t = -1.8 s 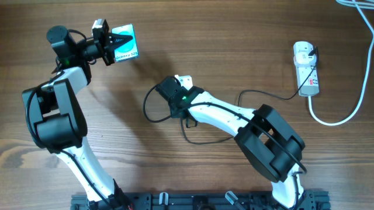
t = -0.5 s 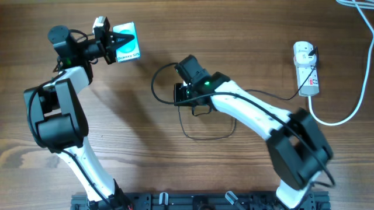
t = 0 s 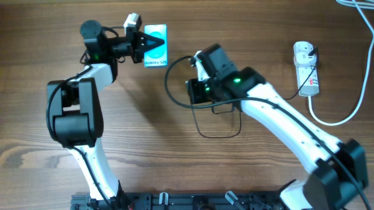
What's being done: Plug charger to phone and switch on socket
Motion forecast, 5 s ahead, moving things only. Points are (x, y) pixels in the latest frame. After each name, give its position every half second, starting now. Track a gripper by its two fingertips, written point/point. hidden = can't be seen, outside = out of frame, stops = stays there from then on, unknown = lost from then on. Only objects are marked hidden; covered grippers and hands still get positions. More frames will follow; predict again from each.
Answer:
blue Galaxy S25 phone: (155, 46) (178, 50) (190, 54) (202, 58) stops
robot's left gripper: (164, 44)/(164, 44) (187, 48)/(187, 48) (207, 55)/(207, 54) (212, 56)/(212, 56) stops
robot's right gripper: (191, 92)/(191, 92) (208, 101)/(208, 100) (212, 108)/(212, 108) (210, 104)/(210, 104) (206, 99)/(206, 99) (213, 92)/(213, 92) (210, 96)/(210, 96) (209, 94)/(209, 94) (208, 92)/(208, 92) stops

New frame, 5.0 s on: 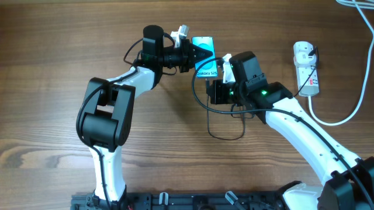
blue Galaxy S25 phone: (205, 57) (205, 57) (205, 57) (205, 57) (179, 52) (144, 45) (122, 46) (121, 46) (121, 46) (121, 46) (124, 47)
robot's left gripper: (212, 55)/(212, 54) (212, 55)/(212, 54) (212, 55)/(212, 54) (212, 54)/(212, 54) (182, 44)/(182, 44) (149, 42)/(149, 42) (129, 43)/(129, 43) stops
robot's right gripper: (209, 90)/(209, 90) (208, 89)/(208, 89) (207, 88)/(208, 88) (208, 90)/(208, 90) (196, 92)/(218, 91) (178, 99)/(201, 93) (173, 99)/(189, 97) (174, 100)/(189, 98) (181, 100)/(191, 99) (190, 100)/(190, 99) (187, 100)/(187, 100)

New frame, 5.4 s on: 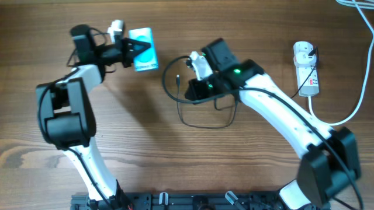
blue Galaxy S25 phone: (143, 50) (136, 47) (128, 44) (121, 45) (121, 45) (121, 45) (121, 45) (121, 45) (129, 47) (157, 52) (181, 53)
black charger cable: (237, 101) (237, 101) (237, 101) (237, 101) (237, 101) (237, 102) (238, 102) (238, 103) (237, 106) (241, 105) (243, 107)
robot's left gripper: (153, 47)/(153, 47) (171, 47)/(171, 46) (131, 41)/(131, 41) (128, 41)/(127, 41) (128, 41)/(128, 41) (128, 41)/(128, 41) (128, 41)/(128, 41) (128, 42)/(128, 42) (136, 44)/(136, 44) (168, 50)/(168, 50) (190, 51)/(190, 51)
robot's right gripper: (188, 97)/(188, 96) (186, 103)/(206, 96) (175, 88)/(199, 82) (173, 84)/(192, 80) (178, 85)/(189, 83) (179, 84)/(186, 83) (184, 84)/(186, 84) (180, 85)/(180, 85) (171, 96)/(172, 96) (190, 93)/(190, 93) (203, 92)/(203, 92)

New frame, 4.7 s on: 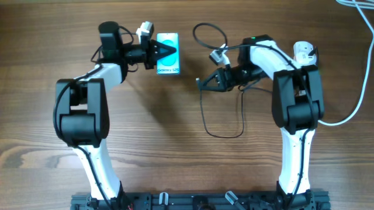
blue Galaxy S25 phone: (168, 54) (182, 50) (181, 48) (181, 50) (181, 51) (181, 51) (181, 50) (180, 49) (177, 48) (177, 46) (178, 45)
black charger cable: (243, 105) (243, 107) (241, 107) (240, 105) (240, 103) (240, 100) stops
robot's left gripper: (176, 51)/(176, 51) (189, 46)/(189, 46) (188, 45)/(188, 45) (188, 48)/(188, 48) (188, 48)/(188, 48) (188, 48)/(188, 48) (188, 46)/(188, 46) (186, 46)/(186, 45) (184, 45)/(184, 45) (184, 42)/(184, 41) (184, 42)/(184, 42)
robot's right gripper: (199, 87)/(199, 87) (202, 91)/(202, 91) (189, 96)/(189, 96) (188, 92)/(188, 92) (187, 86)/(187, 86) (188, 76)/(188, 76) (184, 80)/(184, 80) stops

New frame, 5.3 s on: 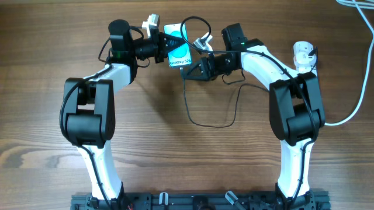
blue Galaxy S25 phone: (178, 45) (177, 45) (177, 45) (177, 45) (176, 44) (175, 42) (174, 40) (172, 40) (171, 40) stops
robot's left gripper: (184, 42)/(184, 42) (184, 42)/(184, 42) (184, 42)/(184, 42) (184, 42)/(184, 42) (183, 41)/(183, 41) (182, 39)/(182, 39) (182, 37)/(182, 37) (179, 37)/(179, 37) stops
robot's right gripper: (183, 76)/(183, 76) (182, 75)/(182, 75) (182, 75)/(182, 75) (182, 75)/(182, 75) (181, 73)/(181, 73) (180, 70)/(180, 71) (179, 68)/(179, 69) (180, 67)/(180, 67) (181, 67)/(181, 67) (178, 66)/(178, 66) (176, 65)/(176, 65)

